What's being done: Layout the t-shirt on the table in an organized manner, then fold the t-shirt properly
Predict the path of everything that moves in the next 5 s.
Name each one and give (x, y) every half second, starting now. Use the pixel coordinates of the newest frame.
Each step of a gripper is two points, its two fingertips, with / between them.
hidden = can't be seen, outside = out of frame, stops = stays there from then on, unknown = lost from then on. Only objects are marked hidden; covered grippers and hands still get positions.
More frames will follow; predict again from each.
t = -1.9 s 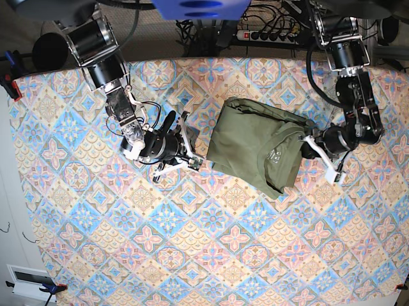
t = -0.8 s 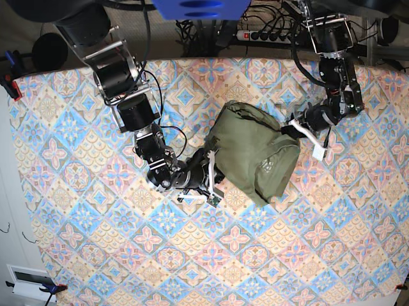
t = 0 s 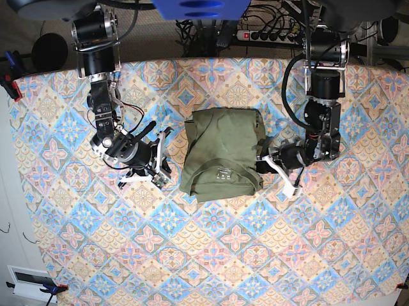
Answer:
olive green t-shirt: (224, 155) (224, 155) (224, 155) (227, 155) (228, 156) (227, 155) (227, 155) (214, 159) (177, 170) (145, 180) (129, 184)
robot's left gripper: (257, 164)/(257, 164) (260, 166)/(260, 166) (228, 161)/(228, 161) (249, 165)/(249, 165) (266, 174)/(266, 174) (316, 164)/(316, 164) (326, 133)/(325, 133) (325, 139)/(324, 139) (324, 141)/(324, 141) (321, 140)/(320, 140) (321, 140)/(321, 140)
robot's right gripper: (166, 164)/(165, 164) (181, 152)/(181, 152) (204, 135)/(204, 135) (206, 120)/(206, 120) (192, 132)/(191, 132) (251, 117)/(251, 117) (254, 126)/(254, 126) (246, 131)/(246, 131) (195, 148)/(195, 148) (154, 160)/(154, 160) (142, 166)/(142, 166)

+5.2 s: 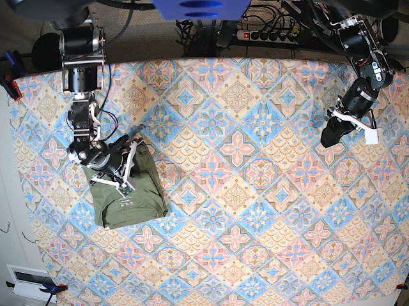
robot's left gripper: (321, 139)/(321, 139) (321, 118)/(321, 118) (324, 93)/(324, 93) (325, 93)/(325, 93) (325, 91)/(324, 91) (330, 90)/(330, 90) (329, 65)/(329, 65) (329, 33)/(328, 33) (292, 17)/(292, 17) (260, 26)/(260, 26) (239, 31)/(239, 31)
robot's right gripper: (130, 167)/(130, 167) (92, 124)/(92, 124) (100, 118)/(100, 118) (111, 134)/(111, 134) (132, 135)/(132, 135) (142, 133)/(142, 133) (104, 94)/(104, 94) (85, 17)/(85, 18) outside (157, 18)/(157, 18) (157, 21)/(157, 21)

